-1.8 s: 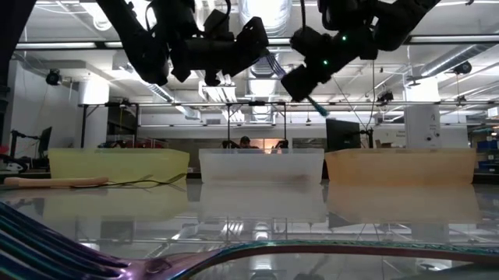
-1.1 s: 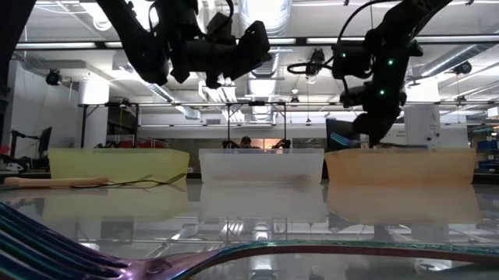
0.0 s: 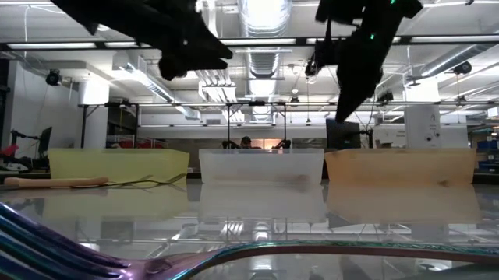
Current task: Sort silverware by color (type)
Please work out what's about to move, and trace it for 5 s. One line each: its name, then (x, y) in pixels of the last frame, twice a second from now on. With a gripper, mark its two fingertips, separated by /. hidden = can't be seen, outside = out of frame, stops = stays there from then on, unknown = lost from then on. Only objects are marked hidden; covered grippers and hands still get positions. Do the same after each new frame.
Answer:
iridescent fork: (230, 252) (230, 252) (230, 252) (230, 252) (229, 248) (226, 233) (232, 218) (263, 144) (316, 109) (345, 104) (362, 134)
robot's left gripper: (225, 65)/(229, 57) (204, 63)/(204, 50) (189, 7)/outside outside outside outside outside outside outside outside outside
robot's right gripper: (340, 122)/(341, 123) (327, 31)/(323, 40) (414, 40)/(390, 62) (495, 156)/(420, 173) (405, 217)/(352, 213) (313, 238)/(295, 228) (324, 251)/(323, 250) (317, 148)/(317, 148) (343, 107)/(343, 107) (353, 102)/(353, 102) (386, 140)/(386, 140)

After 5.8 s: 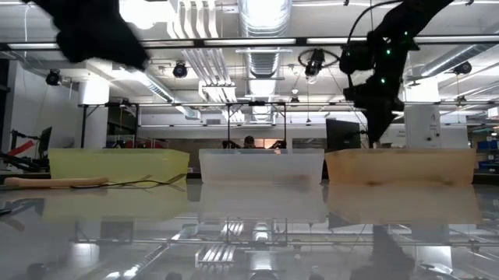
wooden-handled fork: (53, 183) (53, 183) (53, 183) (51, 183) (49, 182) (51, 182) (52, 182) (112, 150) (171, 117) (225, 98) (243, 123)
robot's left gripper: (143, 69)/(147, 60) (68, 130)/(74, 130) (63, 151)/(69, 154) (71, 168)/(75, 173) (68, 180)/(71, 187) (72, 181)/(75, 187) (72, 185)/(72, 186) (88, 167)/(89, 168) (181, 100)/(182, 100) (242, 89)/(243, 89) (270, 111)/(272, 111)
robot's right gripper: (376, 143)/(378, 142) (338, 106)/(341, 108) (331, 100)/(334, 103) (331, 101)/(333, 103) (331, 101)/(334, 104) (331, 101)/(333, 103) (331, 101)/(333, 103) (331, 101)/(333, 103) (324, 98)/(326, 100) (313, 92)/(315, 94) (317, 97)/(319, 98)

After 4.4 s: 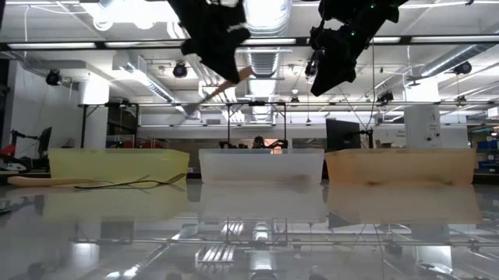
wooden-handled fork: (218, 91) (241, 119) (252, 150) (261, 179) stops
silver fork: (131, 182) (131, 182) (131, 182) (131, 182) (131, 182) (131, 182) (131, 182) (132, 182) (145, 172) (175, 135) (160, 126)
robot's left gripper: (234, 82)/(235, 82) (267, 108)/(268, 108) (272, 126)/(274, 128) (246, 120)/(248, 122) (147, 112)/(149, 113) (127, 152)/(131, 153) (129, 176)/(134, 178) (131, 190)/(134, 191) (143, 177)/(143, 177) (193, 124)/(193, 124) (154, 130)/(154, 130)
robot's right gripper: (313, 92)/(316, 94) (316, 96)/(319, 97) (321, 104)/(323, 104) (325, 109)/(327, 110) (326, 110)/(328, 110) (326, 109)/(328, 110) (326, 109)/(328, 110) (326, 109)/(328, 110) (327, 110)/(329, 110) (332, 112)/(333, 113) (332, 113)/(334, 114)

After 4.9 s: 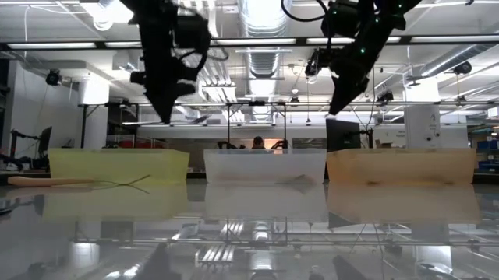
silver fork: (166, 122) (136, 144) (129, 180) stops
wooden-handled fork: (76, 181) (76, 181) (76, 181) (76, 181) (76, 181) (77, 181) (80, 181) (113, 159) (187, 94) (230, 102) (244, 124)
robot's left gripper: (165, 123)/(165, 123) (136, 144)/(136, 145) (136, 143)/(139, 144) (147, 126)/(150, 125) (86, 162)/(88, 162) (69, 177)/(71, 179) (75, 189)/(77, 190) (113, 165)/(114, 165) (199, 90)/(200, 89) (235, 94)/(236, 94) (247, 130)/(248, 130)

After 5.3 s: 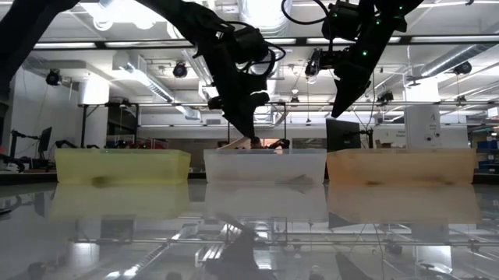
wooden-handled fork: (249, 137) (253, 150) (258, 179) stops
robot's left gripper: (248, 136)/(249, 136) (250, 146)/(252, 146) (246, 145)/(252, 146) (240, 106)/(244, 104) (146, 74)/(142, 67) (6, 61)/outside outside outside outside outside outside

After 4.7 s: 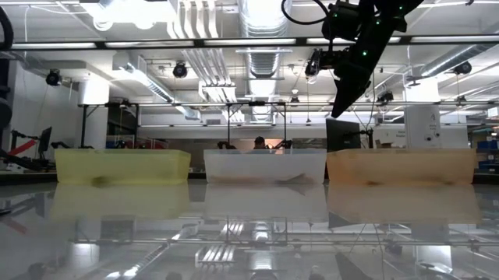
silver fork: hidden hidden hidden (129, 88) (119, 118) (123, 145) (125, 180) stops
robot's left gripper: outside outside (22, 123)/(22, 123) (136, 82)/(136, 82) (122, 118)/(122, 118) (123, 146)/(123, 146) (126, 142)/(126, 143) (139, 137)/(141, 140) (187, 96)/(190, 94) (124, 38)/(123, 28) outside

